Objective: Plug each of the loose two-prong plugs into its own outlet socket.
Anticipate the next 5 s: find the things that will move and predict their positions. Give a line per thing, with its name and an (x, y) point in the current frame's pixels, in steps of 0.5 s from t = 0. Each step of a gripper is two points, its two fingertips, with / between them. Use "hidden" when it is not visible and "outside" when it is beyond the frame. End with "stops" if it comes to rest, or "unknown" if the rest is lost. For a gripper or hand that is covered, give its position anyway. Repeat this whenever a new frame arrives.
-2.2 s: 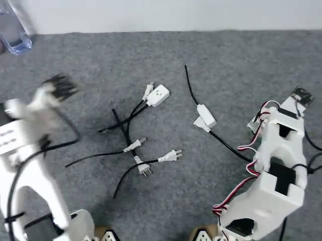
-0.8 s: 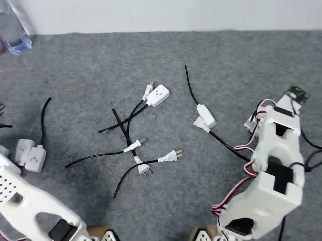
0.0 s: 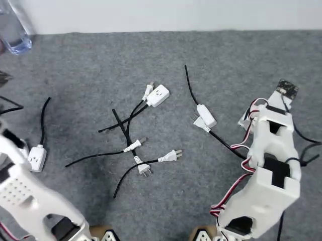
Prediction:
left gripper: (8, 157)/(28, 150) (31, 167)/(57, 164) (21, 172)/(43, 168) (29, 162)/(53, 157) (49, 145)/(71, 139) (76, 117)/(86, 117) (71, 115)/(81, 110) (74, 126)/(85, 122) (76, 137)/(88, 133) (74, 136)/(82, 133) (73, 136)/(80, 133)
right gripper: (260, 133)/(254, 130) (260, 133)/(254, 129) (260, 133)/(254, 129) (260, 133)/(254, 129) (260, 133)/(254, 129) (260, 132)/(253, 129) (259, 131)/(253, 128) (257, 131)/(251, 128) (255, 130)/(249, 127) (255, 123)/(249, 120) (242, 117)/(236, 119)

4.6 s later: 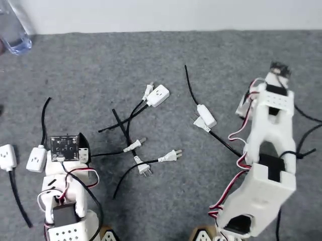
white plug with straight black cord: (223, 142) (223, 142) (223, 142) (224, 142) (224, 142) (236, 141) (255, 141) (275, 144) (296, 149) (305, 154) (302, 155)
right gripper: (256, 121)/(249, 119) (238, 115)/(233, 119) (226, 132)/(218, 144) (226, 135)/(220, 143) (225, 138)/(222, 143) (242, 139)/(239, 143) (268, 139)/(266, 143) (287, 142)/(285, 146) (301, 147)/(298, 151) (304, 150)/(302, 153) (299, 149)/(296, 153)

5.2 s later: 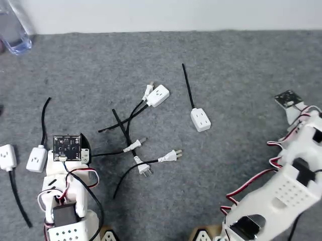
white outlet socket with black cord: (195, 104) (195, 104) (195, 104) (195, 104) (195, 104) (195, 104) (188, 106) (184, 110) (186, 112) stops
white plug with straight black cord: (302, 155) hidden (284, 151) stops
right gripper: (298, 149)/(295, 153) (289, 139)/(280, 145) (272, 126)/(259, 132) (235, 118)/(223, 127) (212, 120)/(198, 131) (207, 122)/(195, 134) (206, 123)/(195, 135) (205, 124)/(196, 137) (206, 126)/(200, 140) (209, 127)/(204, 142) (201, 140)/(197, 154)

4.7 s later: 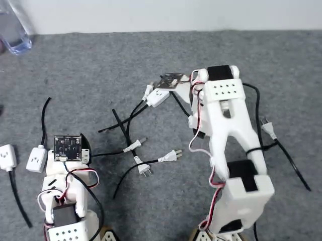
white plug with curved black cord: (146, 167) (146, 167) (146, 167) (146, 167) (147, 167) (148, 169) (172, 160) (227, 144) (256, 139) (276, 138) (296, 136)
left gripper: (74, 136)/(81, 133) (74, 136)/(81, 133) (70, 136)/(78, 134) (65, 138)/(72, 136) stops
right gripper: (209, 125)/(203, 139) (196, 151)/(194, 165) (180, 163)/(181, 178) (164, 156)/(167, 170) (162, 157)/(165, 169) (165, 162)/(167, 168) (186, 153)/(187, 158) (241, 139)/(240, 144) (268, 137)/(265, 143) (286, 137)/(281, 144) (305, 137)/(298, 146)

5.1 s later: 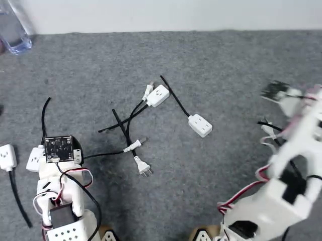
white plug with thin black cord: (109, 153) (109, 153) (109, 153) (109, 153) (109, 153) (109, 153) (110, 155) (119, 151) (152, 138) (172, 146) (172, 146)
white plug with straight black cord: (131, 146) (131, 146) (131, 146) (131, 146) (131, 146) (131, 146) (131, 146) (134, 149) hidden (199, 164) (199, 164)
left gripper: (65, 138)/(72, 136) (64, 138)/(71, 136) (40, 144)/(47, 141) (29, 156)/(35, 153) (17, 169)/(23, 166) (10, 177)/(16, 173) stops
right gripper: (296, 132)/(289, 141) (219, 119)/(214, 129) (151, 137)/(144, 147) (144, 144)/(137, 158) (136, 152)/(129, 168) (132, 156)/(126, 172) (134, 154)/(130, 163) (144, 153)/(141, 158) (199, 134)/(196, 139) (267, 127)/(263, 131) (283, 127)/(279, 132)

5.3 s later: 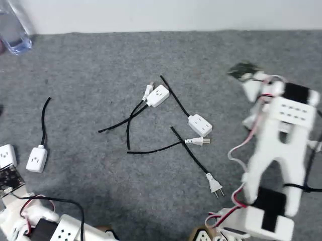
white plug with thin black cord: (172, 146) (172, 146) (172, 146) (172, 146) (172, 148) (174, 150) (190, 145) (229, 139) (268, 132) (270, 134) (272, 135)
right gripper: (260, 124)/(255, 129) (208, 132)/(205, 141) (197, 135)/(197, 150) (197, 136)/(198, 151) (200, 138)/(201, 151) (204, 141)/(205, 150) (220, 140)/(220, 148) (256, 138)/(254, 144) (291, 135)/(288, 141) (292, 135)/(287, 142) (293, 135)/(286, 144)

